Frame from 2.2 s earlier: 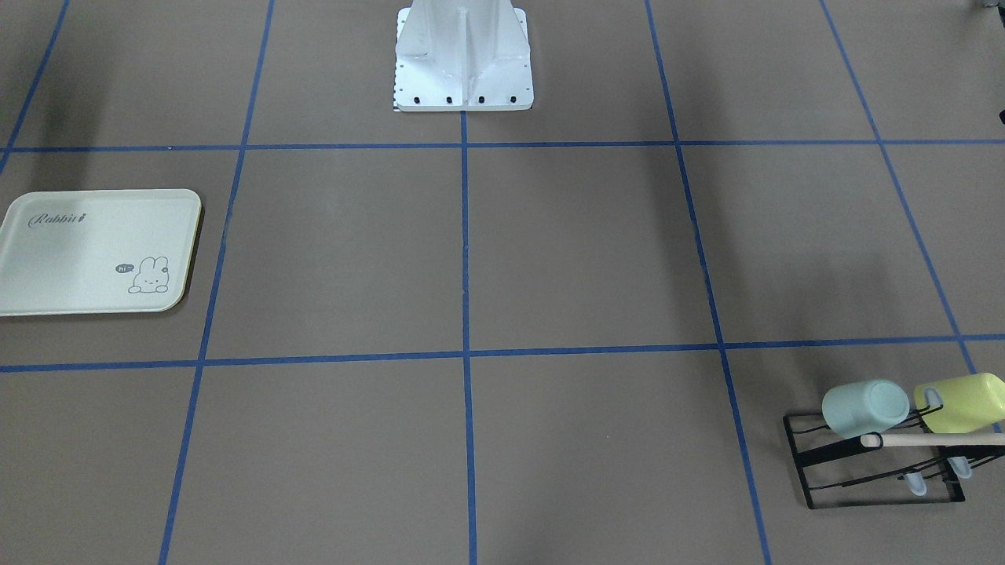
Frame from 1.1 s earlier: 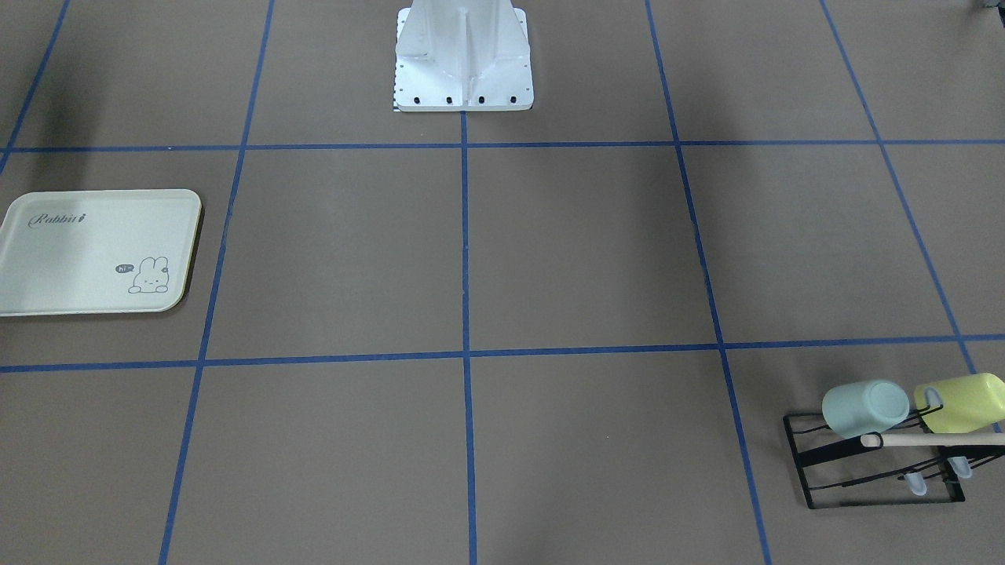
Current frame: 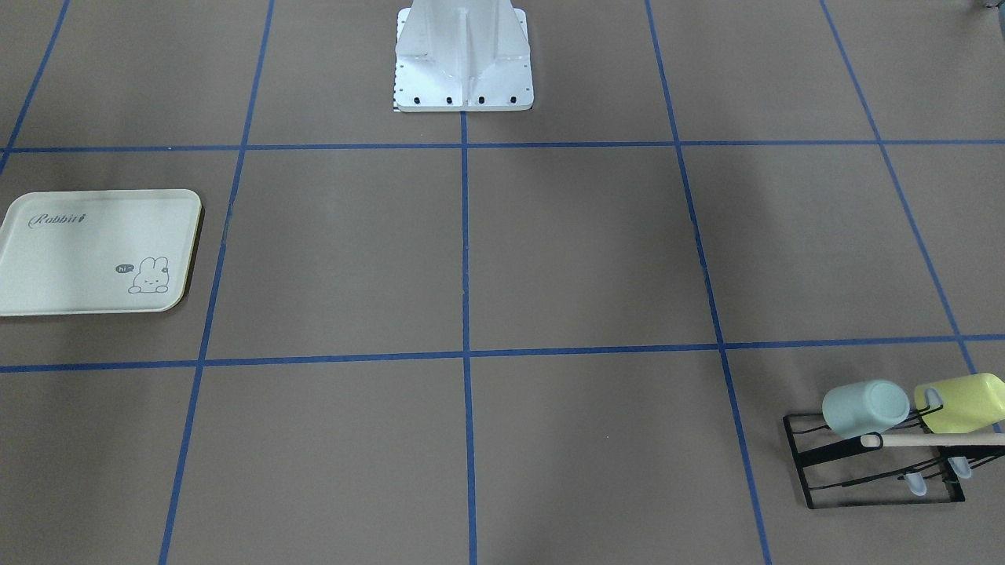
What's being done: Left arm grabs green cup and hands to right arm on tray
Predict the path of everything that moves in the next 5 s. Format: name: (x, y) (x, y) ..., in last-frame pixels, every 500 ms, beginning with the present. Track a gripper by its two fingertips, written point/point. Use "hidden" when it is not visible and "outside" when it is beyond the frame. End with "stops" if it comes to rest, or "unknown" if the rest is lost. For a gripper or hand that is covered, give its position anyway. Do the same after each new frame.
pale green cup: (865, 408) (865, 408) (865, 408) (865, 408) (865, 408) (865, 408) (865, 408) (871, 404) (879, 399) (868, 383) (820, 345)
robot's left gripper: outside outside/(947, 307) (966, 380)/(887, 365) (928, 417)/(853, 403) (915, 420)/(843, 406) (915, 417)/(843, 403) (913, 415)/(842, 402) (899, 413)/(850, 404) (897, 410)/(847, 399) (937, 380)/(880, 369) (945, 339)/(886, 331)
robot's right gripper: outside (71, 234)/outside (138, 239)/(67, 270) (150, 243)/(79, 274) (157, 245)/(85, 275) (158, 245)/(86, 276) (157, 245)/(86, 276) (157, 245)/(86, 276) (157, 245)/(86, 275) (157, 245)/(86, 276) (184, 241)/(114, 272)

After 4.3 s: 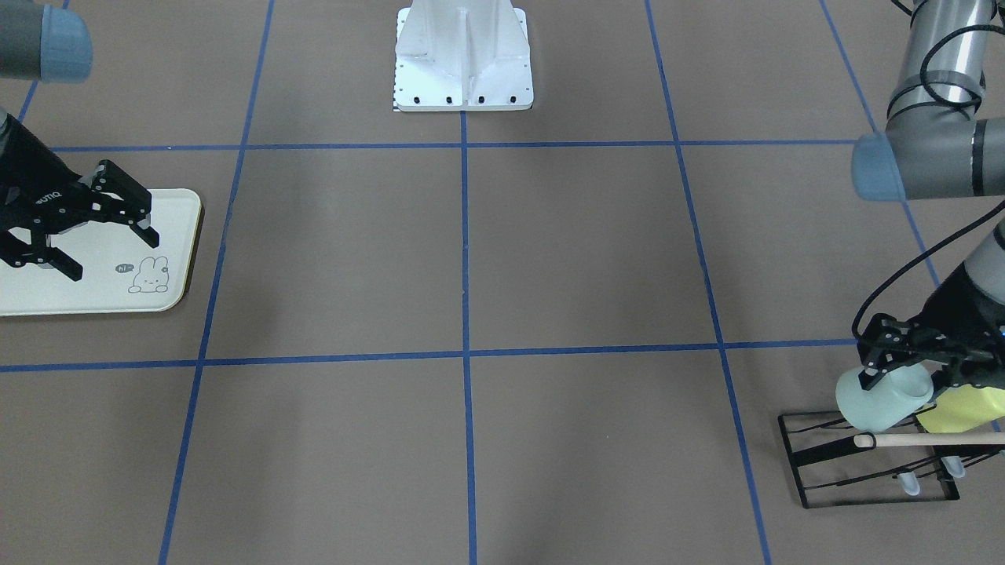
pale green cup: (884, 395) (835, 357) (787, 319) (734, 258) (670, 139) (631, 66) hidden hidden hidden hidden hidden
robot's left gripper: (920, 397)/(866, 385) (954, 346)/(894, 337) (866, 327)/(813, 319) (761, 261)/(715, 247) (685, 136)/(648, 103) (646, 50)/(617, 1) outside outside outside outside outside
robot's right gripper: (157, 245)/(86, 276) (164, 244)/(93, 274) (267, 232)/(201, 264) (349, 159)/(298, 211) (380, 84)/(346, 158) outside/(394, 79) outside outside outside outside outside

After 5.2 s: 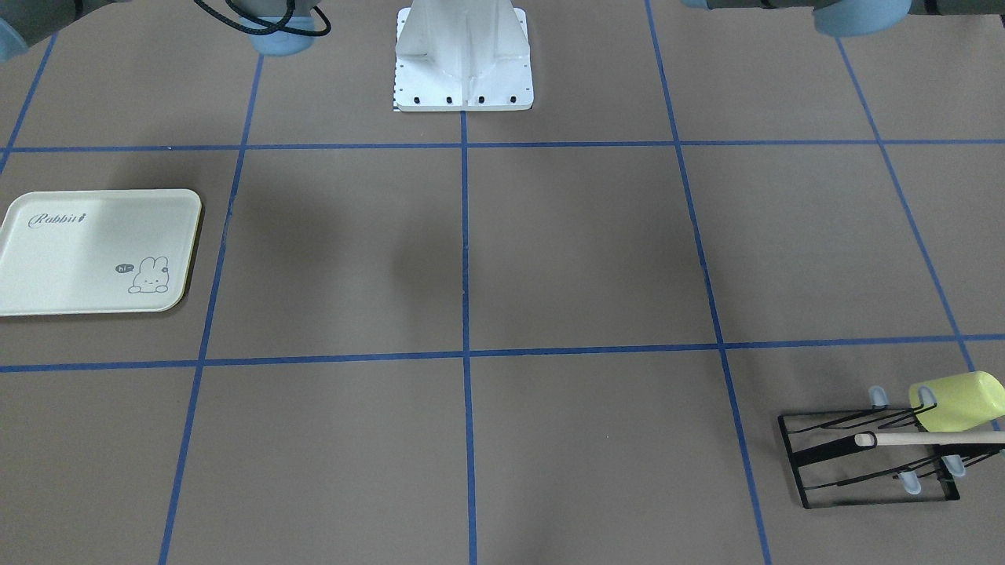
pale green cup: hidden hidden hidden hidden (470, 5) (400, 65) (326, 130) (252, 195) (201, 189) (152, 179) (102, 170)
robot's left gripper: outside outside outside outside outside outside (565, 92)/(535, 28) (633, 188)/(588, 152) (779, 251)/(722, 228) (953, 262)/(889, 240) outside/(1003, 209)
robot's right gripper: outside outside outside outside outside (456, 57)/(455, 61) (387, 158)/(385, 160) (286, 194)/(283, 195) (218, 175)/(214, 175) (181, 166)/(177, 166) (144, 168)/(140, 168)

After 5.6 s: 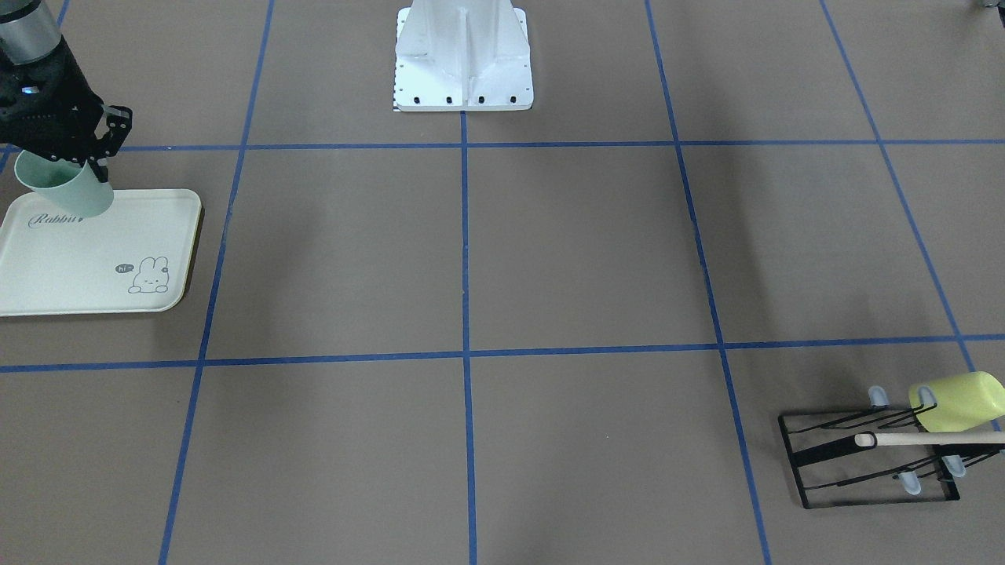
pale green cup: (64, 182) (64, 215) (66, 245) (80, 247) (91, 248) stops
robot's right gripper: (105, 180)/(102, 181) (91, 229)/(88, 229) (103, 243)/(100, 243) (127, 239)/(103, 243) (101, 236)/(30, 249) outside outside outside outside outside outside

